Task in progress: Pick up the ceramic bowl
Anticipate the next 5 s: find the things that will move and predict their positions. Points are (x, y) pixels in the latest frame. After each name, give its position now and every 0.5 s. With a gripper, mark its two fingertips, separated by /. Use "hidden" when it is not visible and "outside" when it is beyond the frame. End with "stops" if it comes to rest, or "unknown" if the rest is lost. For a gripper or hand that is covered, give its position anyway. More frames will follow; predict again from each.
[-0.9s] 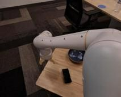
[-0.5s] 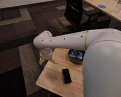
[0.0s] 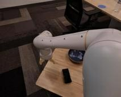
robot's right gripper: (42, 63)/(54, 62) (42, 63)/(54, 62) (42, 63)/(54, 62) (42, 63)/(54, 62) (42, 63)/(54, 62) (42, 63)/(54, 62) (45, 62)/(57, 61) (51, 59)/(62, 57) (62, 58)/(71, 53) (62, 57)/(72, 53) (62, 56)/(71, 53)

